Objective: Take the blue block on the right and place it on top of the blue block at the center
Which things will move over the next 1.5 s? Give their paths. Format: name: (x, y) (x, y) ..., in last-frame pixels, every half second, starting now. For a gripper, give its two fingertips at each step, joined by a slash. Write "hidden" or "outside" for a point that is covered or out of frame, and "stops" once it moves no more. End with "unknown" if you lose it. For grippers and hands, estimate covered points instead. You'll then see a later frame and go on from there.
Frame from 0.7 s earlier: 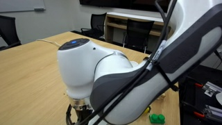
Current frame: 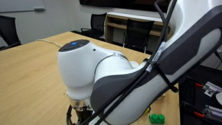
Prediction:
gripper: (98, 118)/outside (93, 117)/outside (91, 104)/(73, 124) (92, 101)/(74, 120)

